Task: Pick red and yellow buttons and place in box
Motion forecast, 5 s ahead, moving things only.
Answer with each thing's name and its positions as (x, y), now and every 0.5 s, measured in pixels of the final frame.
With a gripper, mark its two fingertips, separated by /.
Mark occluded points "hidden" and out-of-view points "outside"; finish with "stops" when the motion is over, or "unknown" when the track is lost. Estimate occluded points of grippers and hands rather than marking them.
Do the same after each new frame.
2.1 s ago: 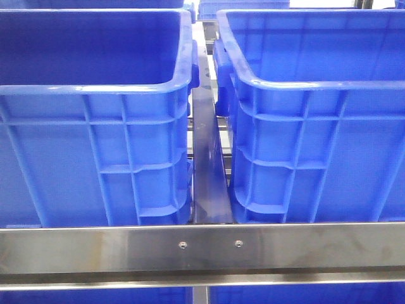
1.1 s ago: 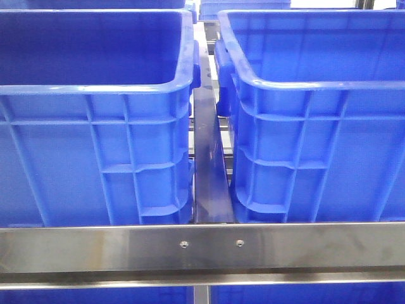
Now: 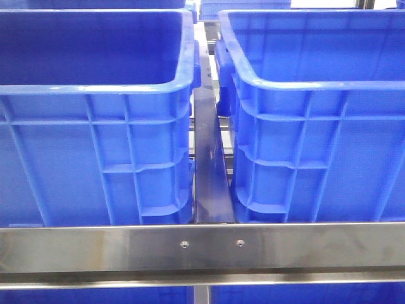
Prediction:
yellow push button: hidden (367, 0) (392, 48) (385, 64) (379, 76) (377, 81) (376, 80) hidden hidden hidden hidden
right gripper: outside outside (393, 15)/(404, 38) (378, 42)/(396, 59) (368, 62)/(390, 74) (366, 66)/(389, 78) (365, 64)/(388, 77) (363, 63)/(386, 78) (359, 63)/(385, 85) (356, 64)/(383, 91) (356, 57)/(384, 85)

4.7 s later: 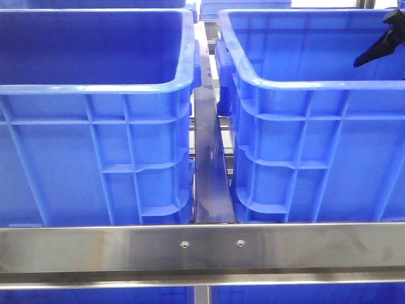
right gripper: (354, 65)/(383, 93) (357, 49)/(384, 76) (363, 9)/(389, 25) outside outside outside outside outside outside outside outside

